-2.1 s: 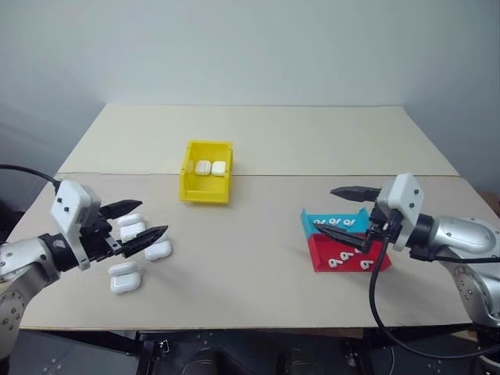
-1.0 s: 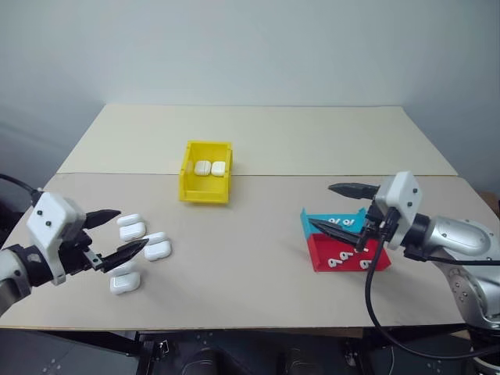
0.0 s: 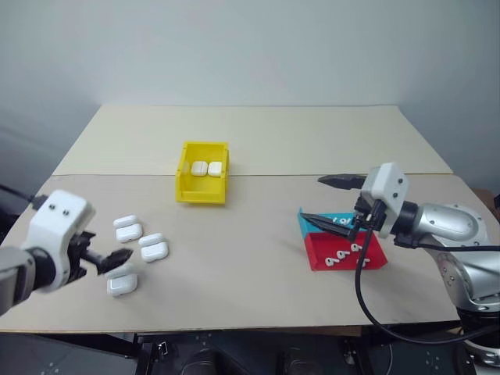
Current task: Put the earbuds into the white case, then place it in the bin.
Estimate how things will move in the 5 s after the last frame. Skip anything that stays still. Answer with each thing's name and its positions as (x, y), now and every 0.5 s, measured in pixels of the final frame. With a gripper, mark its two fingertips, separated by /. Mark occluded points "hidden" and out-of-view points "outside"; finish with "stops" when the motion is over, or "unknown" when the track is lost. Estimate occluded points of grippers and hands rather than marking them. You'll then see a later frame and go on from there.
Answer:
left gripper: (95, 234)/(133, 251) (66, 275)/(98, 285) (44, 296)/(70, 298) (74, 273)/(93, 276) (97, 262)/(112, 265) (116, 253)/(127, 257) (88, 245)/(96, 254) (82, 257)/(103, 282) (92, 265)/(117, 292) (109, 266)/(134, 293) (123, 264)/(145, 289)
right gripper: (317, 180)/(300, 213) (313, 182)/(296, 215) (309, 184)/(292, 216) (309, 184)/(290, 216) (308, 186)/(287, 217) (308, 187)/(287, 218) (308, 187)/(286, 217) (305, 189)/(283, 219) stops

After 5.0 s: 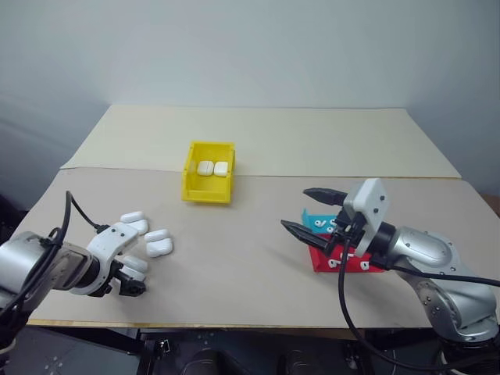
white earbud case: (132, 272) (129, 274) (130, 273) (125, 256) (152, 203) (226, 209) (251, 222) (259, 224) (257, 226) (254, 229) (267, 219)
white earbud: (334, 262) (334, 262) (334, 262) (334, 262) (334, 262) (334, 262) (334, 262) (334, 262) (334, 264) (333, 266) (309, 197)
left gripper: (123, 264)/(145, 289) (117, 262)/(140, 287) (123, 262)/(145, 286) (115, 252)/(140, 269) (143, 201)/(172, 217) (223, 201)/(239, 231) (249, 208)/(261, 245) (257, 211)/(270, 248) (255, 213)/(268, 250) (252, 216)/(266, 252) (266, 206)/(279, 244)
right gripper: (303, 191)/(280, 221) (302, 191)/(280, 222) (302, 191)/(280, 222) (303, 190)/(281, 221) (312, 187)/(291, 218) (338, 203)/(327, 234) (339, 237)/(341, 260) (334, 248)/(333, 266) (331, 255)/(331, 269) (330, 260)/(329, 270) (309, 191)/(303, 201)

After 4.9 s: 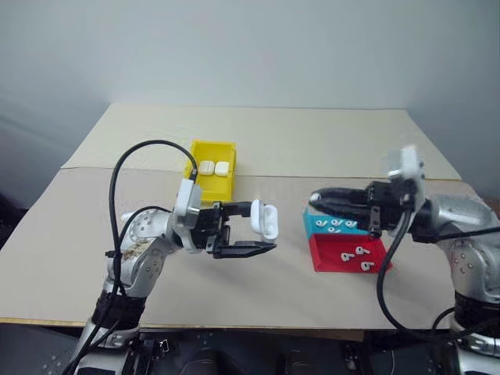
white earbud case: (265, 220) (277, 214) (278, 211) (274, 209) (262, 207) (251, 209) (249, 209) (250, 207) (255, 203) (269, 200) (280, 194)
white earbud: (315, 198) (288, 194) (282, 197) (278, 200) (266, 198) (255, 198) (252, 199) (253, 198) (258, 195) (273, 191) (285, 186)
white earbud: (318, 223) hidden hidden hidden (318, 223) (318, 223) hidden hidden (312, 183) (307, 171) (295, 185)
left gripper: (263, 207)/(277, 245) (275, 203)/(287, 239) (276, 201)/(288, 237) (273, 198)/(286, 234) (260, 196)/(275, 230) (248, 198)/(265, 230) (245, 198)/(264, 231) (246, 197)/(265, 229) (251, 195)/(270, 227) (265, 191)/(282, 223) (277, 186)/(293, 217)
right gripper: (314, 192)/(309, 202) (287, 188)/(281, 197) (284, 180)/(275, 200) (287, 167)/(272, 205) (312, 178)/(320, 209) (309, 216)/(316, 224) (310, 218)/(314, 223) (311, 207)/(314, 213) (312, 179)/(313, 187) (308, 166)/(303, 176) (298, 180)/(290, 189)

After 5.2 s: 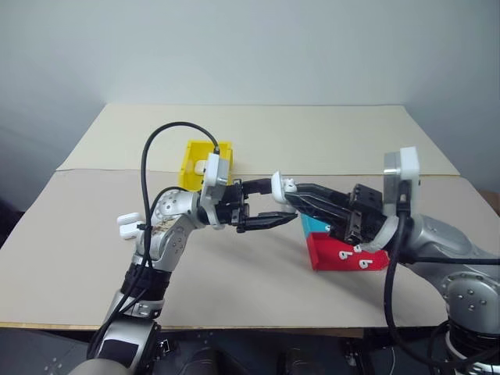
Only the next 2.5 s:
white earbud case: (285, 192) (283, 196) (291, 202) (273, 178) (242, 167) (219, 178)
left gripper: (282, 184)/(298, 215) (280, 189)/(295, 218) (286, 191)/(300, 220) (265, 169)/(281, 192) (232, 151)/(253, 165) (204, 146)/(230, 149)
right gripper: (294, 186)/(284, 195) (303, 179)/(297, 195) (284, 186)/(281, 196) (288, 172)/(287, 176) (305, 166)/(304, 169) (311, 179)/(310, 181)

